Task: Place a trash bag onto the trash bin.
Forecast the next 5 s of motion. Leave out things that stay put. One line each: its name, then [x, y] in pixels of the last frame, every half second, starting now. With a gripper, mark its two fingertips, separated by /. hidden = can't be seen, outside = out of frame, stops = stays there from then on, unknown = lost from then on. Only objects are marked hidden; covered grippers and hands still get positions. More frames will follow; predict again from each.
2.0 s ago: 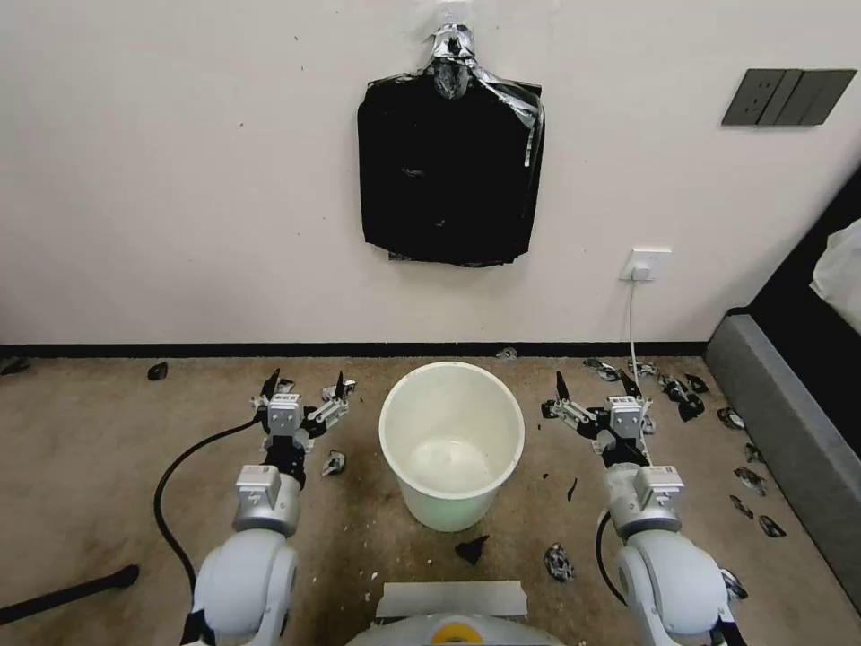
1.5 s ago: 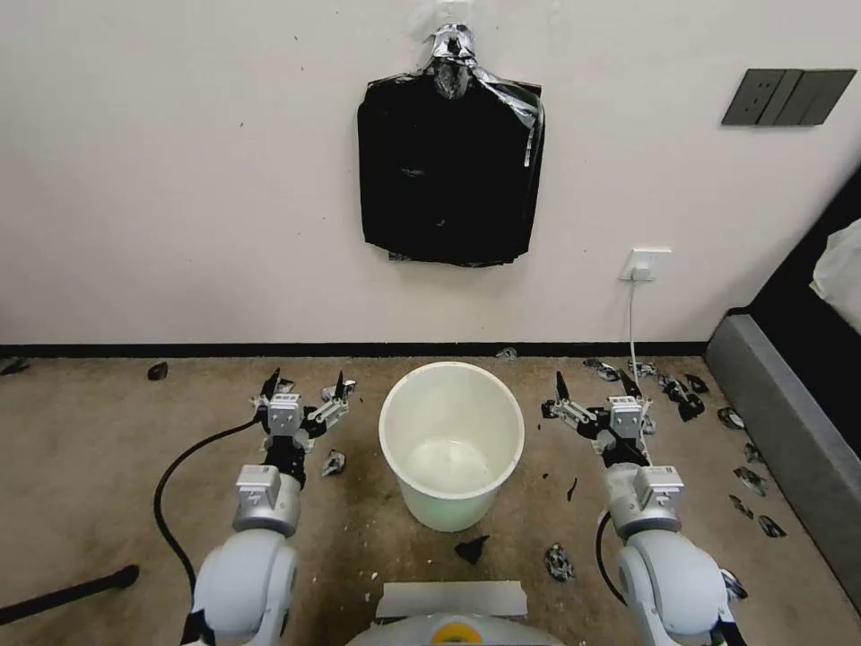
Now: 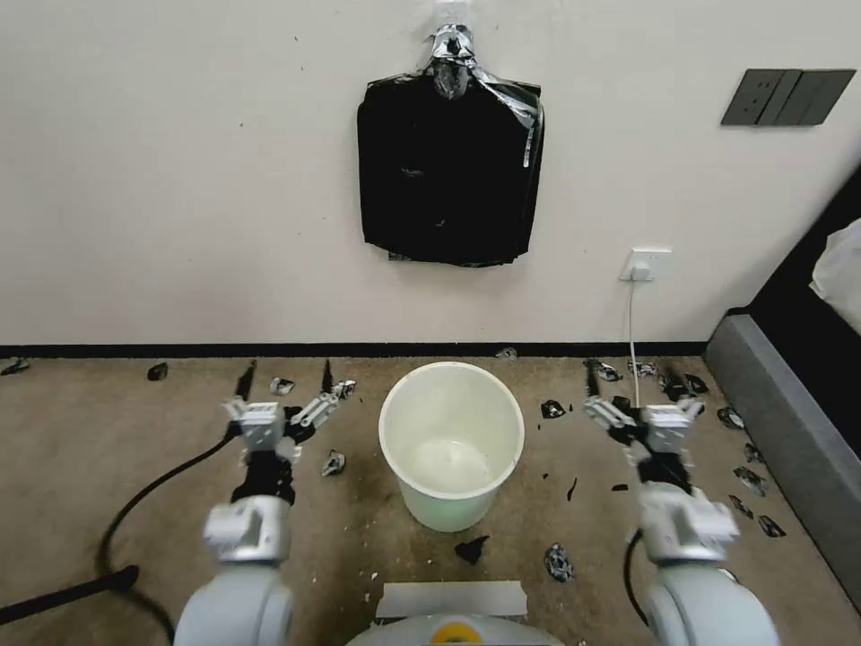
robot's left gripper: [258, 366]/[329, 364] [235, 364]/[315, 359] [230, 374]/[309, 372] [221, 382]/[301, 379] [211, 386]/[292, 380] [199, 382]/[282, 374] [186, 378]/[270, 369] [182, 378]/[268, 368] stops
robot's right gripper: [663, 364]/[590, 365] [661, 369]/[583, 368] [596, 309]/[537, 309] [514, 196]/[474, 177] [476, 119]/[457, 71] [467, 107]/[451, 56] [456, 84]/[439, 32] [450, 74]/[435, 20] [444, 57]/[436, 29] [447, 49]/[447, 48] [438, 67]/[438, 67]

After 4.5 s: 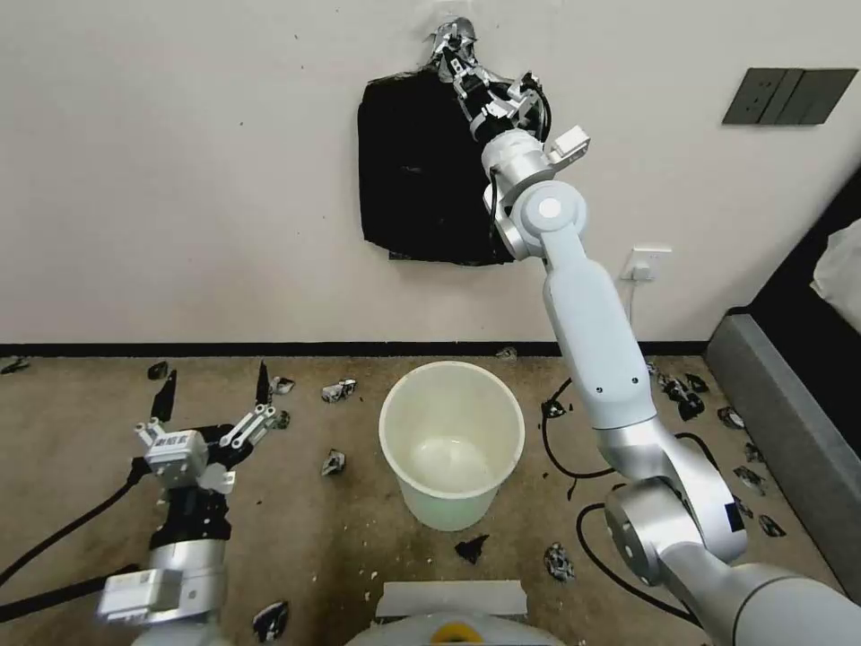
black trash bag: [451, 164] [451, 164] [447, 164] [442, 164] [439, 167] [435, 174] [432, 181] [446, 182] [452, 176] [447, 170] [445, 168]
robot's left gripper: [178, 377]/[265, 367] [178, 378]/[264, 368] [183, 376]/[269, 365] [187, 374]/[273, 362] [192, 372]/[278, 361] [196, 372]/[282, 361] [199, 371]/[285, 361] [202, 371]/[286, 360] [208, 371]/[291, 361] [206, 375]/[290, 364] [197, 375]/[281, 362]
robot's right gripper: [447, 49]/[447, 48] [438, 67]/[438, 67] [417, 159]/[416, 159] [404, 226]/[404, 226] [397, 288]/[397, 288] [400, 316]/[399, 316] [395, 331]/[395, 331] [435, 309]/[425, 312] [513, 335]/[470, 347] [525, 268]/[461, 308] [463, 202]/[398, 244]

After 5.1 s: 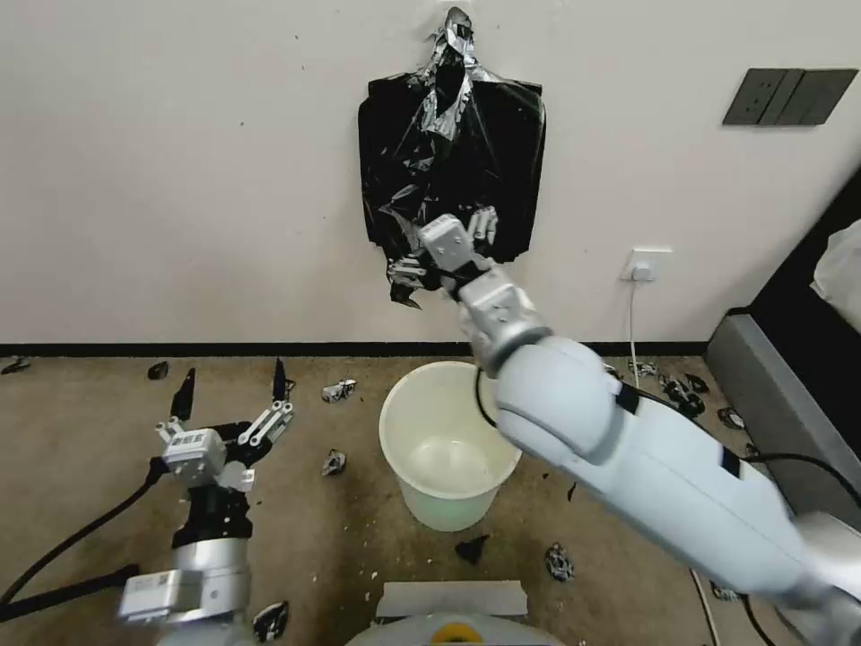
black trash bag: [445, 168] [446, 168] [447, 166] [442, 163] [433, 161] [433, 160] [443, 160] [449, 161] [451, 161] [451, 159] [447, 151]
robot's left gripper: [197, 376]/[281, 363] [186, 371]/[270, 357] [172, 370]/[256, 354] [180, 351]/[266, 339] [190, 266]/[277, 270] [256, 162]/[331, 189] [355, 161]/[411, 204] [387, 180]/[427, 237] [393, 186]/[428, 238] [402, 191]/[417, 212] [395, 166]/[395, 167]
robot's right gripper: [449, 197]/[383, 238] [443, 215]/[393, 248] [441, 211]/[425, 224] [451, 199]/[451, 199] [409, 189]/[409, 189] [431, 186]/[431, 186] [451, 185]/[451, 185] [461, 182]/[461, 182] [463, 184]/[463, 184] [464, 188]/[463, 188] [473, 180]/[473, 180]

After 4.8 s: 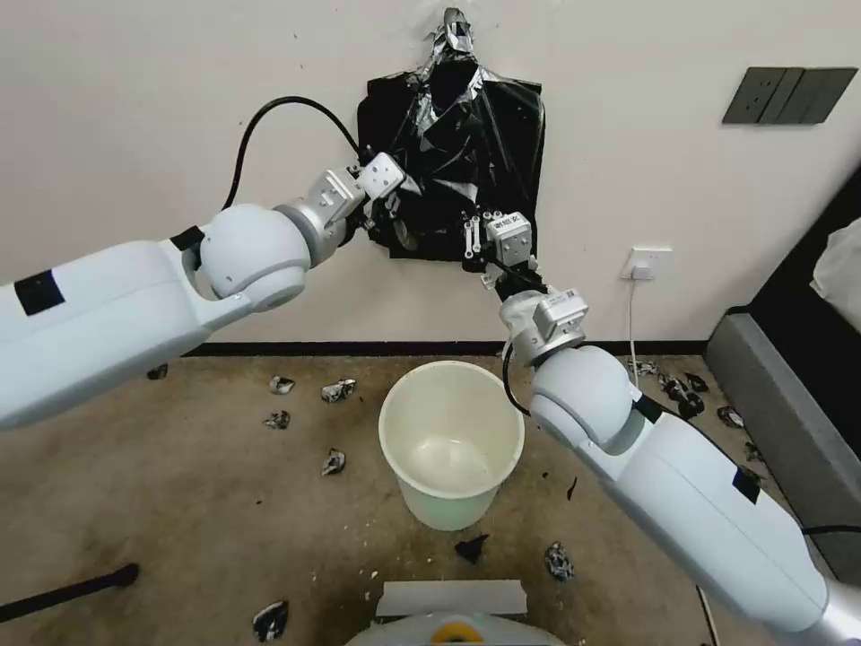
black trash bag: [451, 155] [440, 148] [417, 178] [432, 238] [456, 327] [461, 373] [475, 394] [457, 419] [455, 431] [455, 446] [455, 449]
robot's left gripper: [401, 178]/[404, 182] [370, 179]/[370, 179] [333, 222]/[333, 222] [352, 251]/[352, 252] [387, 286]/[387, 287] [404, 323]/[404, 323] [420, 361]/[420, 361] [394, 412]/[395, 412] [387, 451]/[387, 451] [373, 484]/[374, 484] [365, 477]/[366, 477]
robot's right gripper: [462, 187]/[461, 187] [479, 181]/[478, 181] [466, 238]/[466, 238] [489, 271]/[488, 271] [533, 325]/[532, 325] [538, 338]/[538, 338] [552, 371]/[552, 371] [530, 416]/[530, 416] [528, 474]/[528, 474] [519, 492]/[518, 492] [515, 481]/[515, 481]

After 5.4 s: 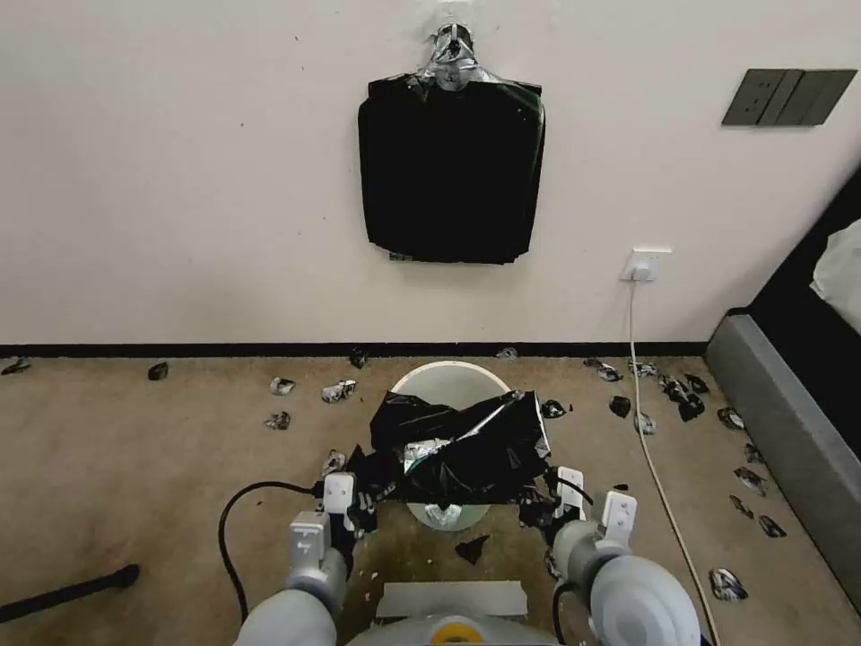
black trash bag: [455, 451] [457, 455] [461, 455] [461, 455] [461, 455] [461, 455] [461, 455] [461, 455] [461, 454] [454, 452] [437, 449]
robot's left gripper: [365, 479]/[367, 479] [342, 487]/[379, 490] [332, 489]/[392, 501] [333, 493]/[392, 515] [351, 487]/[406, 529] [362, 418]/[423, 456] [277, 400]/[348, 406] [248, 414]/[323, 416] [240, 412]/[315, 414] [237, 413]/[312, 413] [233, 415]/[308, 412]
robot's right gripper: [521, 488]/[519, 487] [540, 498]/[507, 487] [555, 511]/[499, 494] [565, 516]/[507, 499] [581, 509]/[520, 493] [592, 407]/[533, 401] [531, 348]/[489, 377] [487, 337]/[455, 366] [476, 353]/[452, 384] [460, 370]/[451, 382] [460, 376]/[459, 379]

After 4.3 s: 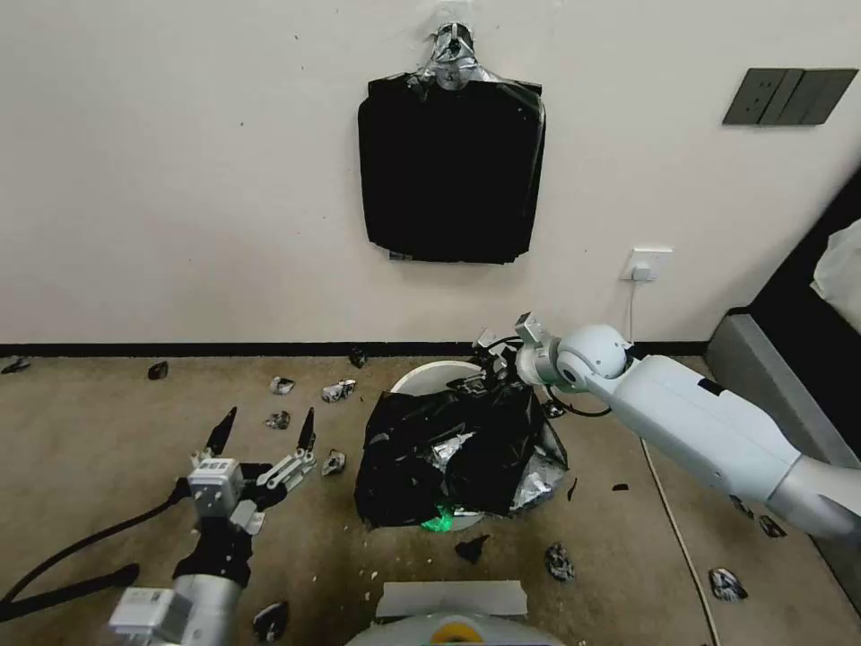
black trash bag: [461, 454] [444, 450] [436, 446] [444, 438] [442, 432] [435, 439] [426, 449] [426, 448] stops
pale green trash bin: [451, 444] [446, 442] [449, 437] [464, 433] [467, 434] [458, 440] [448, 447] stops
robot's left gripper: [238, 414]/[312, 414] [235, 415]/[310, 413] [233, 412]/[307, 407] [238, 407]/[311, 402] [230, 409]/[305, 403] [220, 410]/[295, 402] [225, 413]/[300, 404] [224, 418]/[298, 409] [230, 425]/[304, 417] [244, 433]/[318, 428] [277, 440]/[348, 441]
robot's right gripper: [464, 366]/[449, 385] [457, 375]/[455, 378] [474, 371]/[472, 373] [512, 378]/[509, 378] [533, 392]/[529, 392] [510, 410]/[507, 409] [513, 415]/[498, 412] [538, 374]/[490, 383] [448, 395]/[404, 443] [449, 406]/[432, 430] [457, 392]/[457, 393]

